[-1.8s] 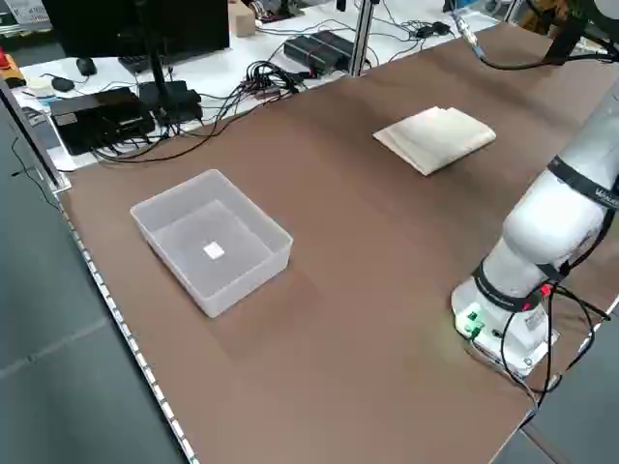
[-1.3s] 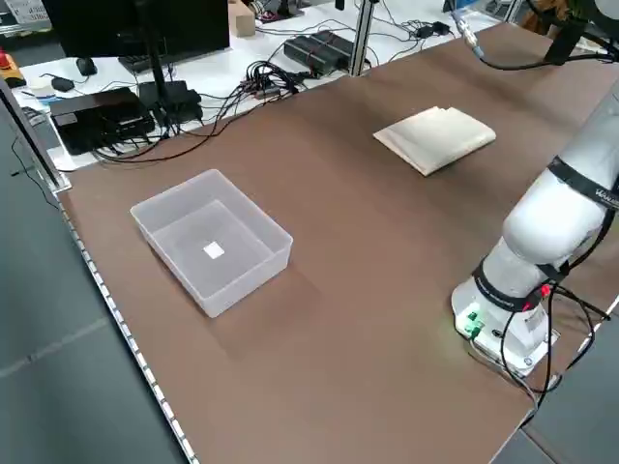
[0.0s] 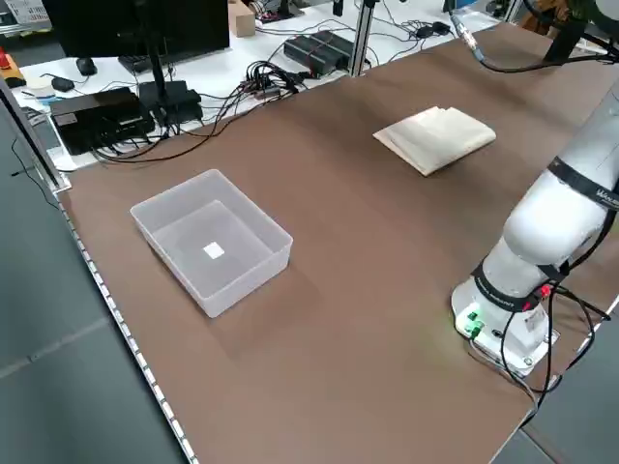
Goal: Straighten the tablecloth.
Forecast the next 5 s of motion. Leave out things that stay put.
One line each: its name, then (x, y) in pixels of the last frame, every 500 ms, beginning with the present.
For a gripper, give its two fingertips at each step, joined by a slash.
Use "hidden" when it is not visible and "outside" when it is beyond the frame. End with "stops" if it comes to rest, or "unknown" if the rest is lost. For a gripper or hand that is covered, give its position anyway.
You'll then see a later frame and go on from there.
robot's left gripper: (368, 7)/(338, 14) (370, 16)/(341, 24) (374, 31)/(346, 39) (385, 62)/(358, 69) (391, 78)/(367, 89) (395, 103)/(372, 114) (403, 116)/(383, 126) (400, 126)/(384, 134) (396, 124)/(381, 133) (400, 126)/(385, 135) (404, 128)/(390, 136)
robot's right gripper: (503, 13)/(497, 16) (482, 37)/(478, 41) (464, 56)/(459, 61) (452, 74)/(447, 78) (446, 86)/(438, 87) (442, 101)/(433, 103) (442, 103)/(433, 105) (440, 105)/(431, 107) (439, 107)/(431, 110) (438, 110)/(430, 114) (437, 111)/(429, 115)

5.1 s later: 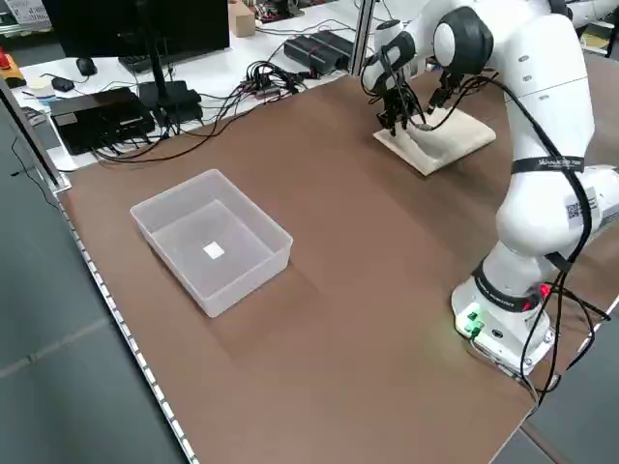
cream-coloured tablecloth: (434, 138) (435, 138) (435, 138) (436, 139) (436, 139) (438, 139) (439, 139) (441, 138) (449, 138) (455, 146) (461, 154)
robot's left gripper: (402, 129)/(391, 136) (398, 133)/(397, 133) (402, 135)/(402, 135) (413, 132)/(412, 132) (430, 131)/(429, 131) (442, 130)/(441, 130) (460, 131)/(459, 132) (480, 140)/(479, 140) (491, 151)/(490, 151) (500, 156)/(499, 156) (510, 158)/(497, 161)

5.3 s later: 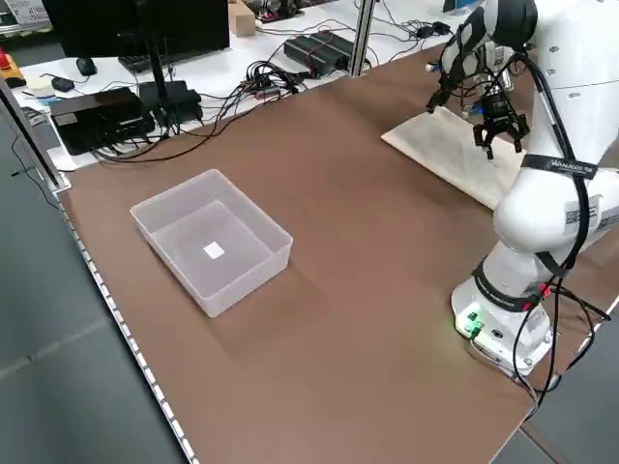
robot's left gripper: (516, 153)/(490, 160) (480, 106)/(454, 116) (427, 57)/(403, 71) (406, 23)/(381, 34) outside/(355, 7) (384, 0)/(353, 9) (387, 8)/(356, 17) (381, 6)/(353, 15) (380, 5)/(351, 14) (376, 5)/(347, 14) (375, 5)/(346, 14)
robot's right gripper: (433, 114)/(428, 117) (433, 113)/(428, 116) (436, 104)/(428, 108) (444, 88)/(435, 90) (458, 79)/(449, 80) (477, 78)/(468, 79) (479, 102)/(468, 99) (484, 115)/(474, 113) (491, 125)/(483, 123) (492, 130)/(486, 126) (492, 137)/(487, 132)

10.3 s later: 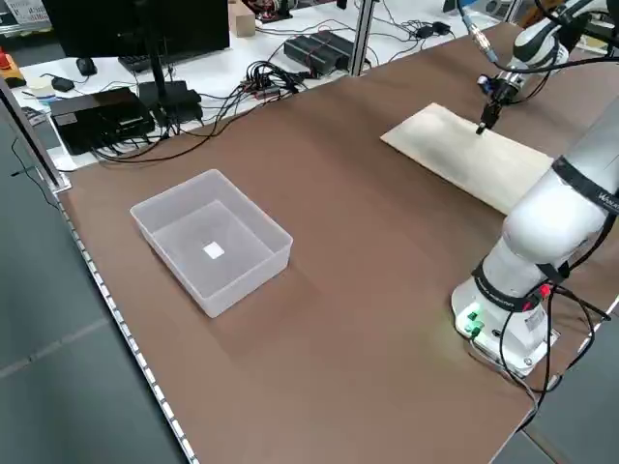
cream-coloured tablecloth: (469, 157) (471, 153) (473, 148) (475, 145) (479, 142) (483, 139) (488, 137) (493, 135) (499, 133) (505, 131) (509, 129)
robot's right gripper: (479, 135)/(479, 134) (478, 132)/(478, 132) (482, 129)/(482, 129) (486, 126)/(486, 125) (489, 123)/(489, 123) (493, 121)/(493, 121) (498, 120)/(498, 119) (504, 118)/(504, 118) (510, 116)/(511, 116) (515, 115)/(515, 114) (518, 114)/(518, 113)

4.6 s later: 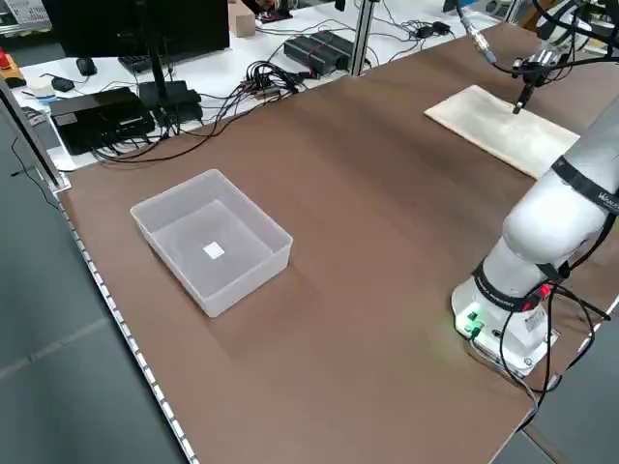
cream-coloured tablecloth: (506, 130) (510, 129) (514, 128) (517, 126) (520, 123) stops
robot's right gripper: (516, 115)/(516, 114) (519, 114)/(519, 113) (523, 112)/(523, 112) (528, 111)/(528, 110) (529, 110)/(531, 105) (528, 107)/(531, 100) (529, 94)/(531, 89) (530, 93)/(533, 88) (529, 91)/(531, 87) (529, 96)/(530, 93) (527, 100)/(529, 97)

